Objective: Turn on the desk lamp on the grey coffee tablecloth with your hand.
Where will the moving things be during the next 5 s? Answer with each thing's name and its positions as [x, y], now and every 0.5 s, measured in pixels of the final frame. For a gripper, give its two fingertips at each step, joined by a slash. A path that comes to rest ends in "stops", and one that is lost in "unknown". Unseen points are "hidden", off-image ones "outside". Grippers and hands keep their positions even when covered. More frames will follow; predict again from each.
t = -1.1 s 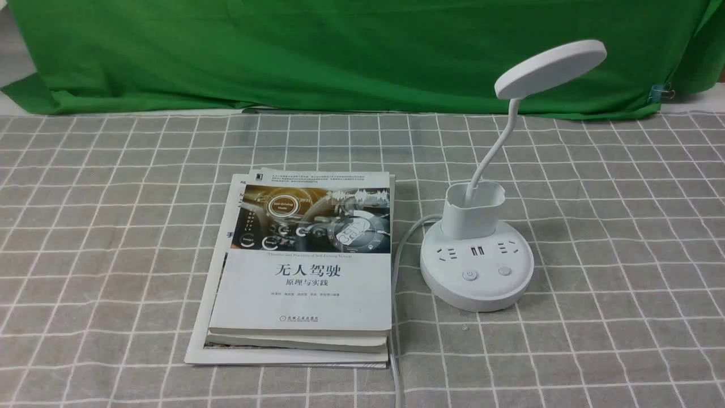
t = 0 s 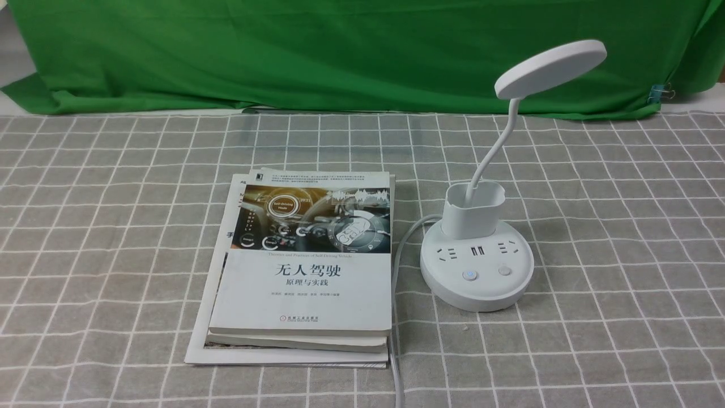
robot's right gripper: outside outside outside [675, 291]/[678, 290] [539, 264]/[541, 263] [511, 262]/[513, 261] [508, 260]/[510, 260] [502, 269]/[504, 268] [502, 268]/[504, 267] [505, 258]/[508, 257] [548, 271]/[551, 270]

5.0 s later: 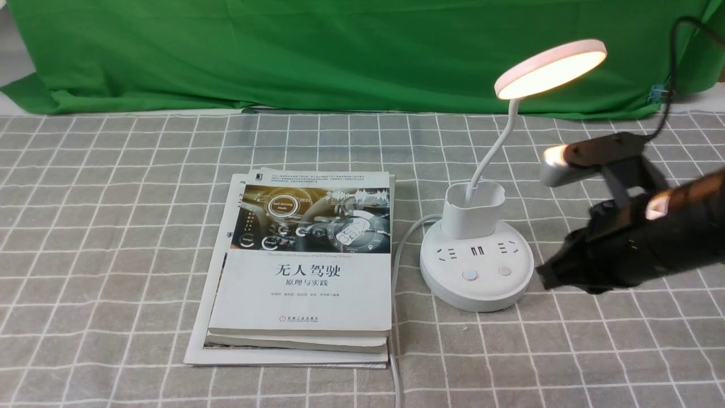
robot's right gripper: [553, 271]/[556, 270] [643, 308]/[648, 306] [675, 274]/[678, 273] outside outside outside outside outside stops

